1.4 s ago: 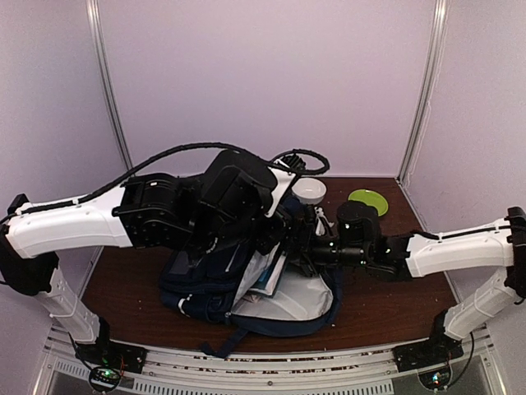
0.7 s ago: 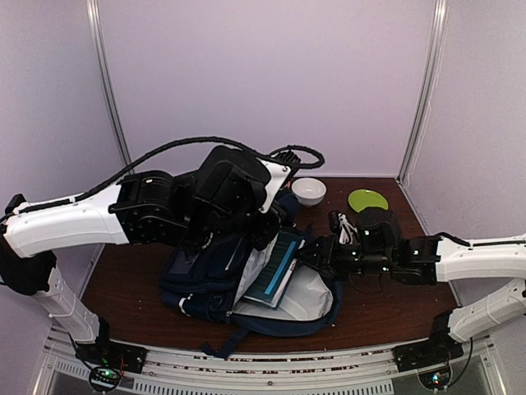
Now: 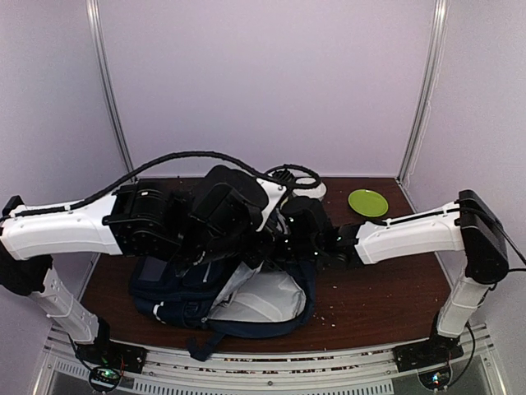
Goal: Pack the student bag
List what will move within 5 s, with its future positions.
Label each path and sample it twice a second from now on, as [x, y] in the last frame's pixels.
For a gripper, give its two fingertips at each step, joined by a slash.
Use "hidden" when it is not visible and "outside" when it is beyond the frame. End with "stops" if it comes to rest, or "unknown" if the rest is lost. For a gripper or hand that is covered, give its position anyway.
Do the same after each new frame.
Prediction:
navy blue backpack: [224, 280] [221, 282] [218, 283] [216, 285] [215, 285] [214, 288] [218, 292] stops
left gripper: [251, 264]/[256, 261] [253, 286]/[262, 280] [255, 308]/[267, 298] [252, 291]/[264, 280] [193, 195]/[197, 190] [165, 184]/[171, 180] [166, 198]/[177, 192] [166, 198]/[178, 192] [168, 200]/[180, 191] [172, 203]/[180, 196] [175, 204]/[180, 200]
right gripper: [247, 249]/[249, 257] [260, 232]/[262, 239] [274, 215]/[276, 222] [283, 203]/[284, 209] [261, 224]/[263, 230] [259, 255]/[262, 261] [270, 272]/[275, 277] [270, 262]/[274, 267] [270, 256]/[274, 262] stops

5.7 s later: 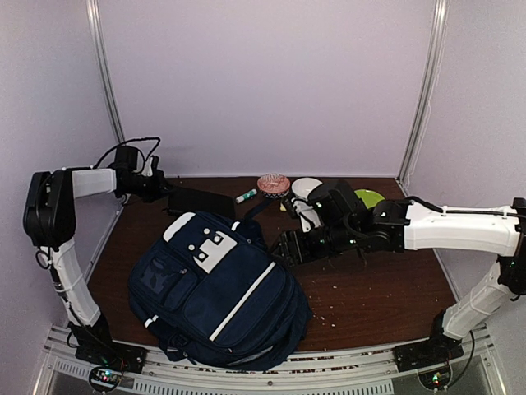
black pencil case: [201, 204] [189, 178] [208, 161] [237, 167] [251, 170] [279, 167] [329, 193] [357, 227] [363, 240] [366, 243] [358, 241]
left gripper: [170, 192]/[173, 189] [158, 158]/[161, 155] [168, 137]/[169, 134] [191, 139]/[191, 136] [205, 139]/[205, 135] [205, 134]/[205, 129] [222, 204]/[227, 198] [254, 315]/[267, 310] [262, 356]/[273, 354] [256, 340]/[263, 339] [237, 275]/[242, 271]
right gripper: [270, 253]/[273, 258] [277, 232]/[280, 237] [292, 198]/[292, 204] [289, 173]/[291, 181] [287, 166]/[290, 170] [310, 162]/[313, 165] [351, 188]/[354, 192] [372, 223]/[375, 227] [378, 236]/[381, 240] [381, 238]/[384, 243] [375, 235]/[377, 239]

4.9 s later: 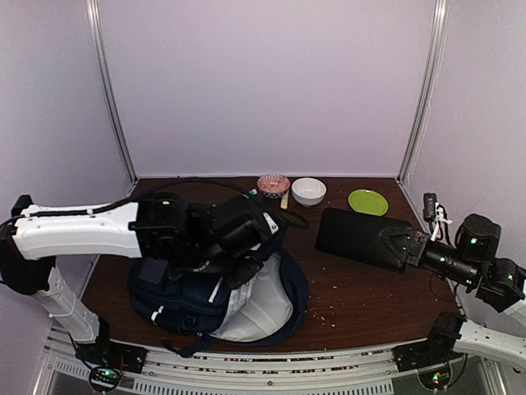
navy blue backpack: [218, 284] [214, 270] [214, 266] [213, 265] [213, 264] [212, 263] [212, 264] [213, 265] [213, 265] [211, 265] [207, 268]
teal book: hidden [229, 261] [224, 261] [221, 263] [218, 267] [216, 270] [217, 270] [218, 270] [219, 270] [215, 274] [206, 277]
black pencil case: [363, 239] [318, 249] [295, 240] [276, 243] [258, 240] [241, 239] [234, 254] [227, 270] [225, 273] [224, 275] hidden
left gripper: [241, 280]/[246, 276] [211, 239]/[215, 235] [214, 230]/[218, 226] [217, 226]/[221, 222] [220, 224]/[224, 220] [222, 222]/[226, 219] [219, 221]/[223, 218] [216, 221]/[220, 217] [216, 221]/[220, 218] [219, 222]/[223, 219] [204, 223]/[208, 220]
right gripper: [380, 234]/[382, 238] [338, 241]/[340, 245] [318, 231]/[319, 235] [297, 235]/[299, 240] [272, 234]/[273, 240] [251, 232]/[251, 239] [250, 233]/[251, 239] [249, 234]/[251, 239] [243, 258]/[247, 266] [227, 269]/[231, 275] [232, 251]/[236, 258]

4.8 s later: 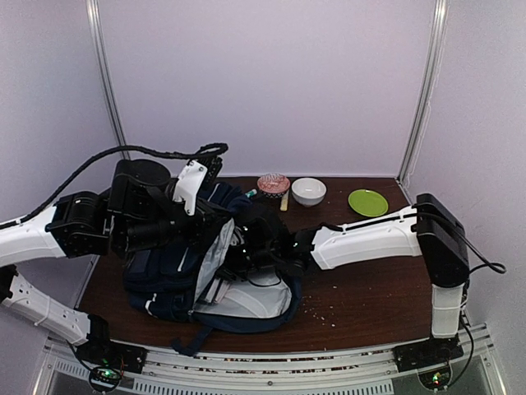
navy blue backpack: [210, 265] [204, 271] [188, 277] [182, 278] stops
teal book: [211, 280] [199, 273] [177, 277] hidden hidden hidden hidden hidden hidden hidden hidden
left gripper: [221, 223]/[225, 220] [184, 224]/[187, 220] [149, 243]/[152, 239] [141, 250]/[148, 240] [171, 218]/[178, 208] [215, 172]/[221, 166] [234, 164]/[239, 159] [238, 186]/[246, 181] [239, 191]/[247, 185] [239, 196]/[249, 188] [241, 200]/[250, 193]
right gripper: [215, 267]/[219, 273] [253, 233]/[257, 240] [287, 213]/[289, 219] [290, 209]/[292, 216] [295, 202]/[299, 212] [305, 206]/[311, 218] [309, 216]/[316, 228] [307, 221]/[316, 234] [311, 221]/[319, 234] [315, 220]/[324, 233] [318, 222]/[327, 235]

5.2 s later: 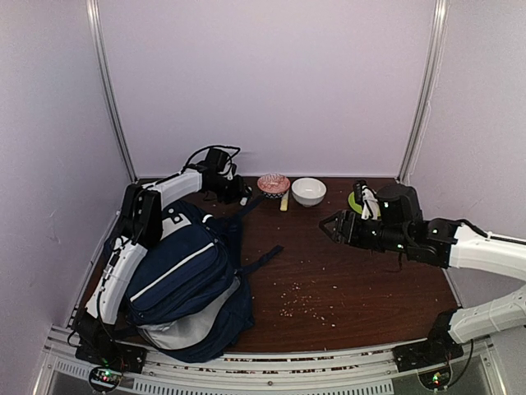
green and white glue stick: [246, 197] [247, 197] [246, 197] [247, 199] [252, 195] [268, 193] [286, 201] [291, 207] [277, 237] [252, 283] [221, 312]
left gripper: [242, 202]/[251, 194] [243, 202]/[251, 196] [242, 204]/[248, 199] [242, 207]/[248, 204] [248, 204]/[253, 201] [262, 205]/[265, 202] [279, 216]/[280, 212] [283, 223]/[283, 217] [246, 228]/[247, 220] [186, 233]/[187, 224] [163, 261]/[166, 252]
right gripper: [319, 223]/[329, 235] [327, 218]/[337, 231] [333, 217]/[343, 231] [337, 218]/[346, 230] [333, 218]/[343, 232] [323, 216]/[333, 232] [305, 208]/[316, 231] [292, 204]/[299, 222] [273, 230]/[276, 241] [248, 275]/[249, 282] [217, 303]/[223, 311]

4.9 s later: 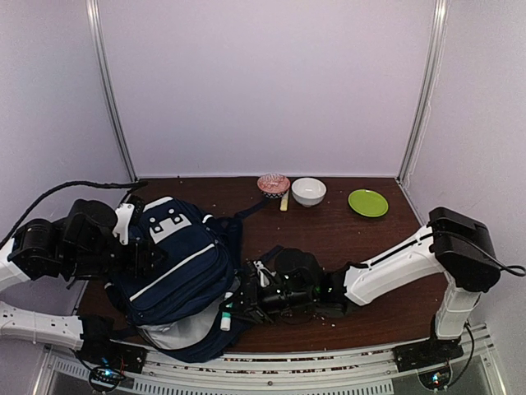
green and white glue stick: [227, 312] [198, 313] hidden hidden hidden hidden hidden hidden hidden hidden hidden
left gripper: [164, 262]/[166, 252] [162, 260]/[165, 250] [173, 257]/[177, 246] [189, 251]/[193, 241] [199, 250]/[204, 240] [218, 225]/[222, 216] [237, 200]/[242, 191] [258, 204]/[264, 196] [279, 209]/[286, 203] stops
right gripper: [220, 305]/[224, 311] [202, 294]/[218, 312] [228, 259]/[243, 276] [271, 213]/[276, 223] [267, 197]/[273, 205] [278, 190]/[283, 199] [290, 183]/[295, 193] [311, 184]/[317, 194] [333, 185]/[339, 195] [351, 188]/[359, 201] [363, 188]/[372, 204]

